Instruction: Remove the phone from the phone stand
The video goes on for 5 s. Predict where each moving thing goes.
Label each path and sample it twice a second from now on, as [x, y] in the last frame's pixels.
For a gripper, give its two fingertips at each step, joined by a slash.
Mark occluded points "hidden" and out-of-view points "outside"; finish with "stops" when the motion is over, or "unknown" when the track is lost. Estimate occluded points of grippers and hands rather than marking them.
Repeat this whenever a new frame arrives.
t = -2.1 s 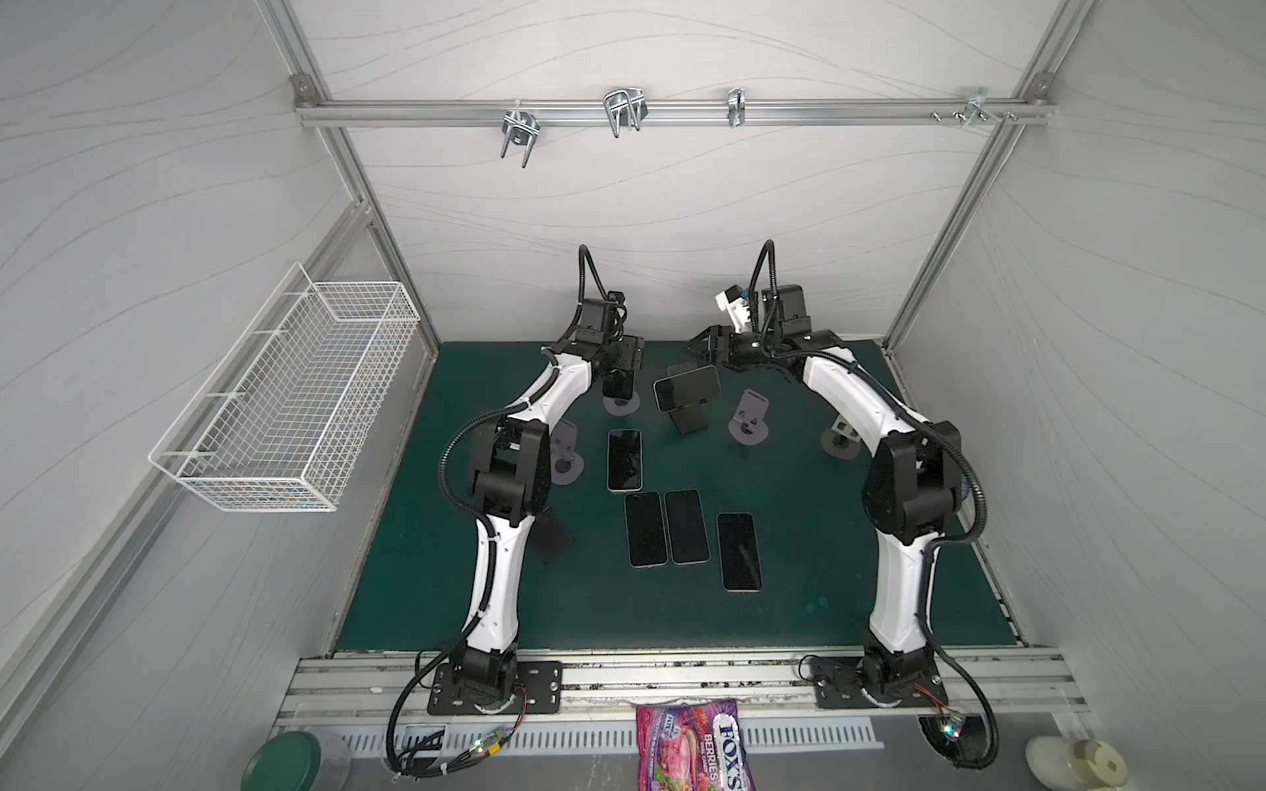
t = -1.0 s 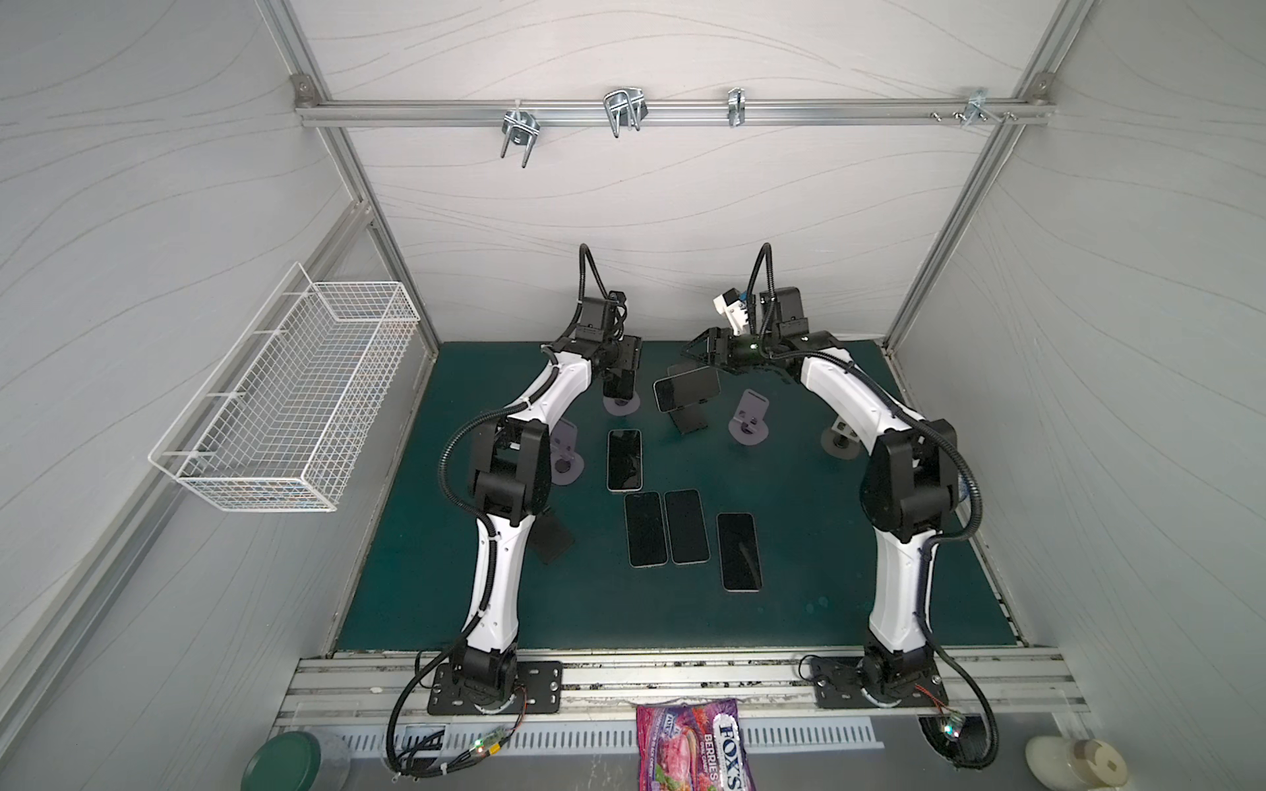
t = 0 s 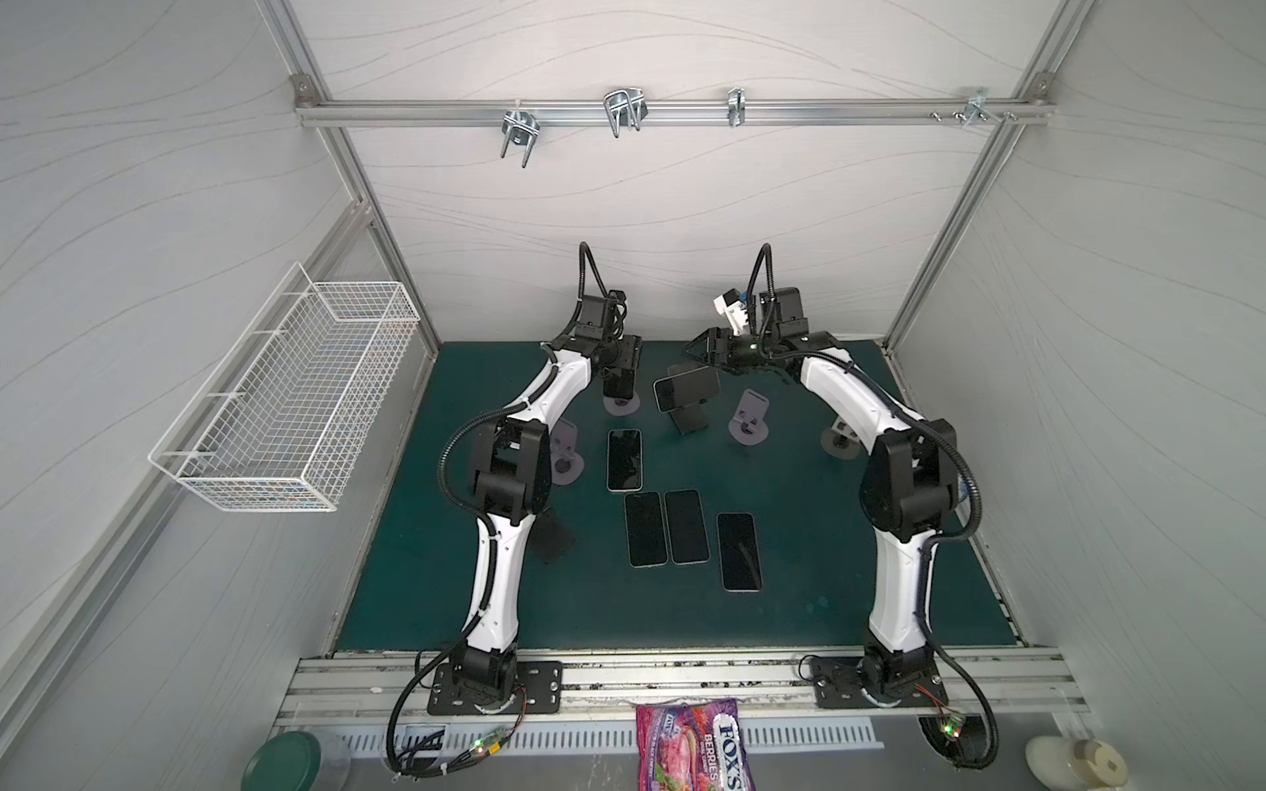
black phone: [621, 366] [621, 366] [621, 366] [621, 365] [620, 363] [619, 357] [618, 347] [621, 346] [631, 356] [636, 390] [620, 421]
left gripper: [609, 348]/[639, 354] [609, 348]/[639, 354] [609, 348]/[639, 354] [609, 347]/[639, 353] [608, 344]/[638, 350] [606, 337]/[637, 343] [605, 326]/[636, 332] [608, 324]/[640, 330] [617, 335]/[651, 341] [620, 370]/[656, 376] [606, 403]/[642, 408]
right gripper: [692, 340]/[684, 352] [691, 340]/[683, 352] [689, 341]/[681, 353] [687, 341]/[679, 353] [688, 339]/[680, 351] [688, 339]/[680, 351] [684, 341]/[676, 353] [679, 346]/[671, 358] [676, 356]/[668, 368] [669, 380]/[665, 394] [670, 416]/[668, 432]

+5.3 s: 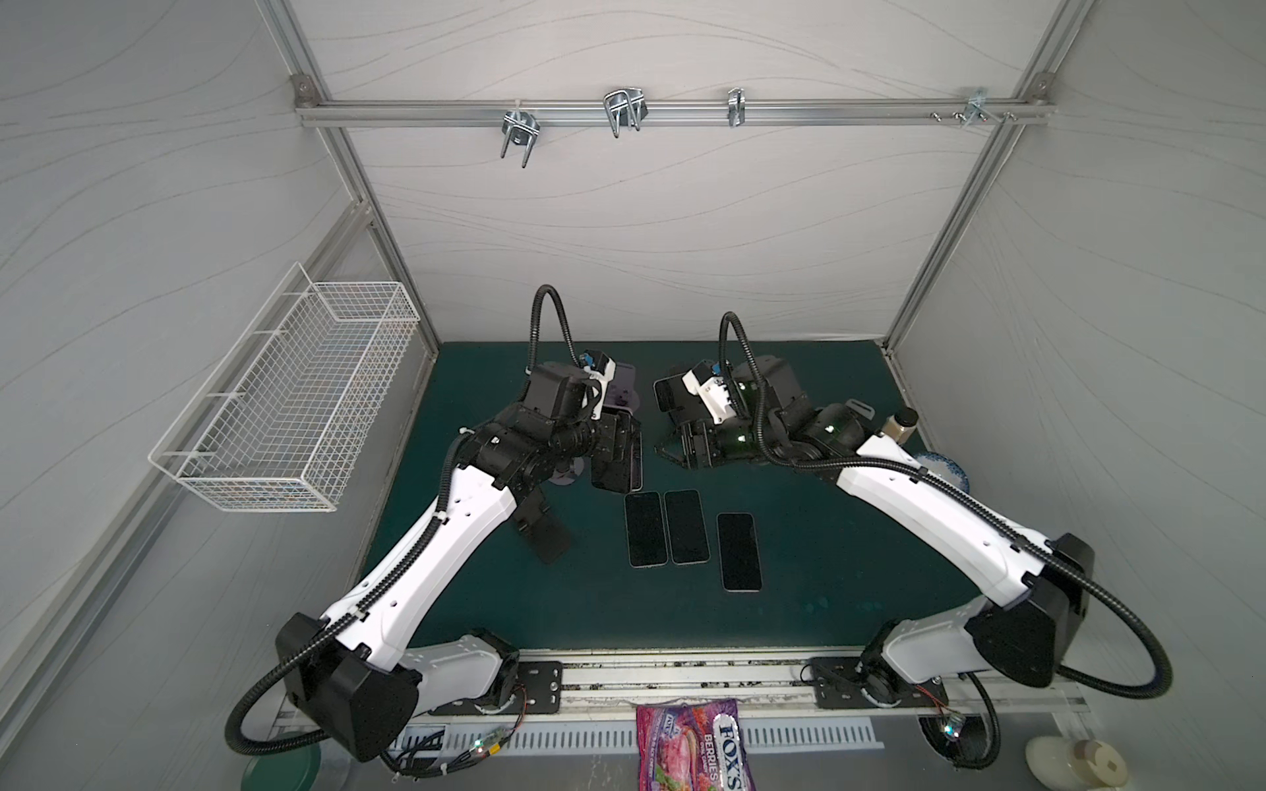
black phone: [613, 451] [599, 492] [600, 527] [603, 548] [603, 556] [603, 555] stops
left gripper: [597, 431]/[635, 435] [583, 473]/[619, 475] [582, 505]/[620, 507] [585, 521]/[624, 523] [586, 530]/[624, 531] [586, 529]/[623, 529] [586, 524]/[623, 524] stops
right gripper: [663, 441]/[663, 457] [653, 467]/[653, 483] [647, 481]/[647, 497] [645, 486]/[645, 500] [645, 486]/[645, 500] stops

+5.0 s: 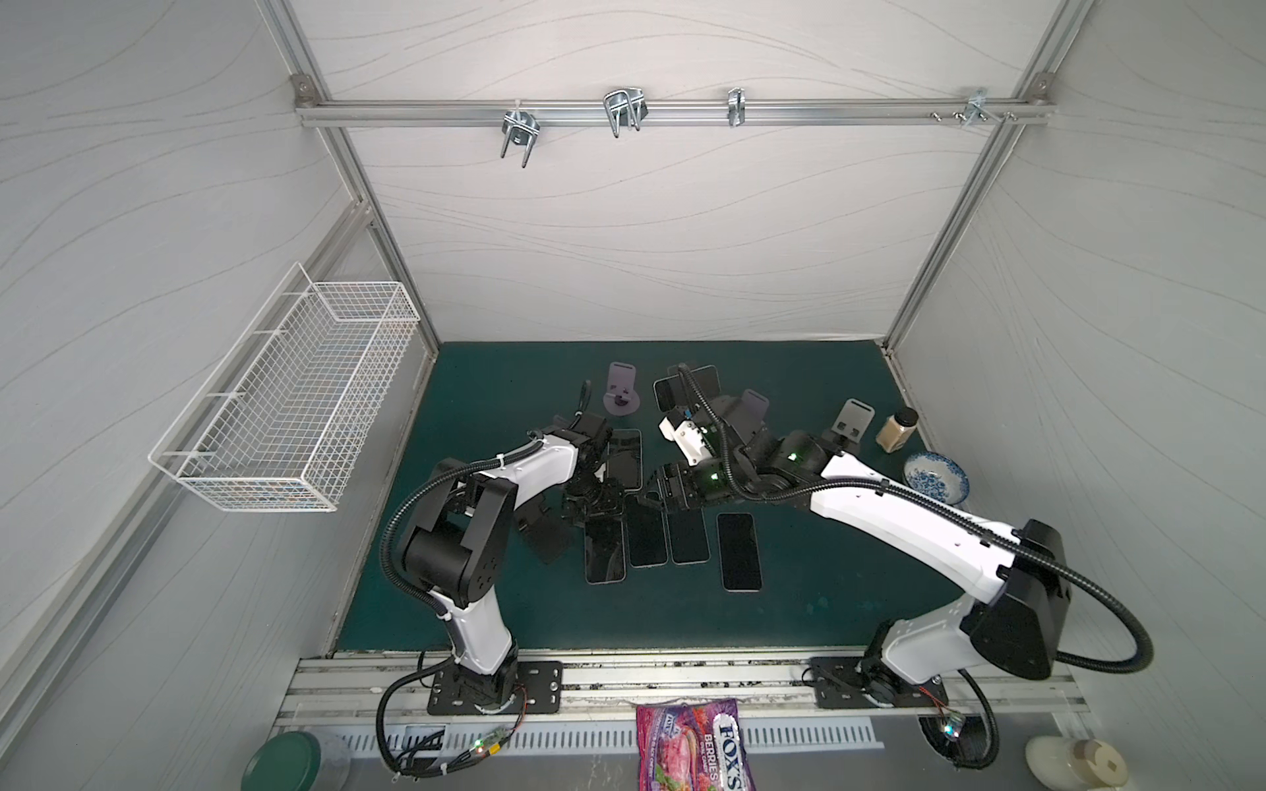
left gripper: [586, 518]/[623, 518] [582, 516]/[621, 516] [580, 513]/[623, 513] [581, 502]/[618, 502] [583, 489]/[612, 492] [593, 470]/[612, 483] [612, 439]/[627, 455] [631, 408]/[642, 427] [643, 399]/[651, 419] stops
right gripper: [635, 484]/[637, 500] [635, 484]/[637, 500] [637, 484]/[639, 500] [647, 478]/[650, 493] [664, 464]/[668, 479] [697, 430]/[700, 445] [709, 403]/[710, 418] [722, 377]/[720, 391] [719, 365]/[720, 381] [713, 361]/[717, 382] [706, 364]/[715, 391]

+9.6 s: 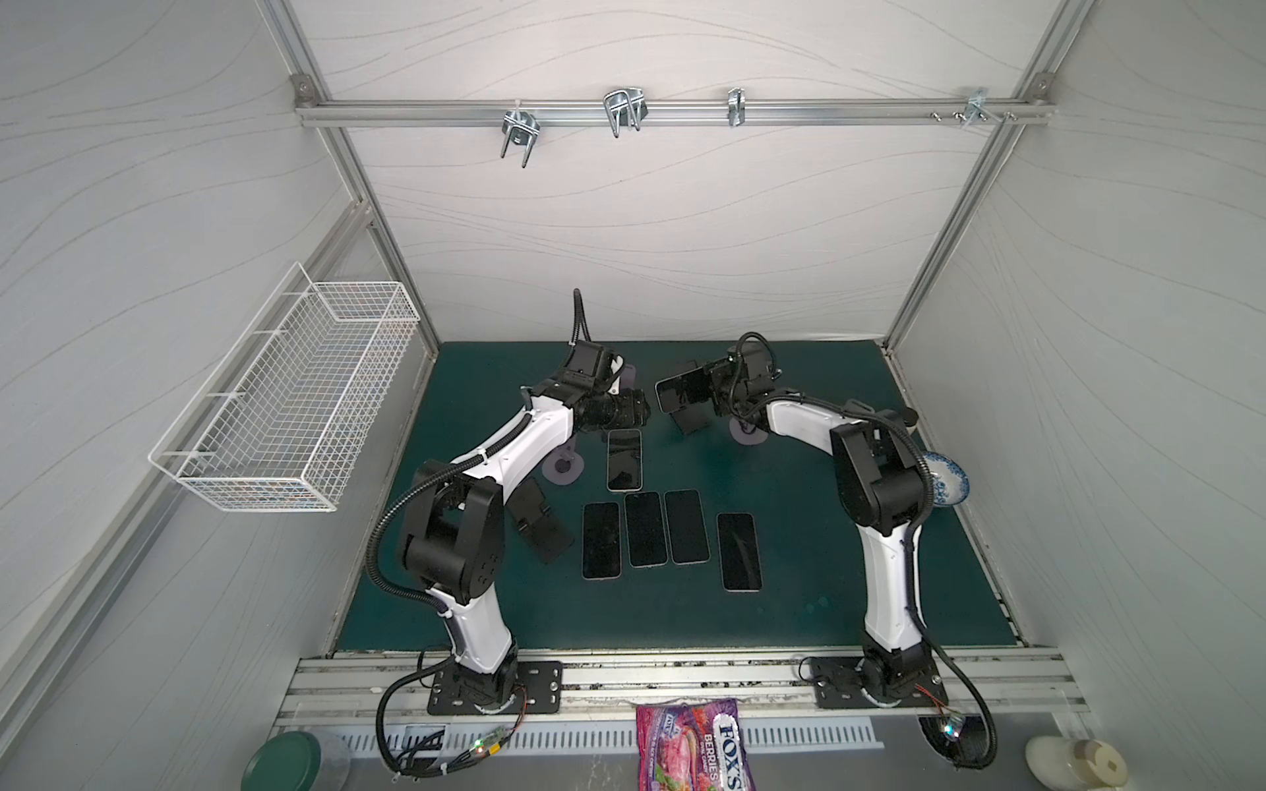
black phone with silver rim: [686, 388] [687, 388] [688, 388] [688, 386] [688, 384] [688, 384] [688, 380] [692, 386] [696, 380] [700, 374] [715, 373]
left gripper: [643, 397]/[649, 417] [643, 397]/[649, 417] [643, 397]/[649, 417] [643, 397]/[649, 417] [643, 397]/[649, 417] [643, 397]/[649, 417] [641, 395]/[647, 415] [641, 395]/[645, 415] [643, 395]/[645, 417] [651, 397]/[643, 421] [676, 424]/[662, 449]
right gripper: [698, 368]/[706, 399] [699, 368]/[707, 399] [700, 368]/[708, 399] [700, 366]/[708, 398] [700, 365]/[708, 396] [700, 364]/[708, 395] [702, 360]/[708, 392] [706, 368]/[712, 397] [712, 360]/[718, 390] [720, 354]/[726, 386] [736, 353]/[745, 384]

